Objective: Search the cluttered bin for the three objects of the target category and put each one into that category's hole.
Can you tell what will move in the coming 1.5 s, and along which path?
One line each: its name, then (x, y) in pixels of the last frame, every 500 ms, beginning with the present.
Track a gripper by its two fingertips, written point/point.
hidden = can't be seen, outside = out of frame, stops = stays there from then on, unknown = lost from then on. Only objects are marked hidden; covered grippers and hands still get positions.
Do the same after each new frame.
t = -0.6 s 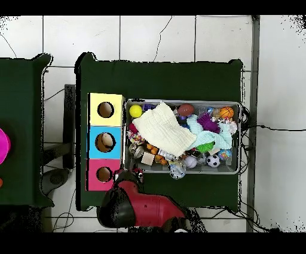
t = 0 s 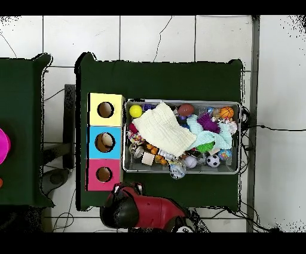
gripper: (126, 182)/(135, 182) (125, 187)/(134, 186) (124, 191)/(134, 190) (129, 188)/(139, 187)

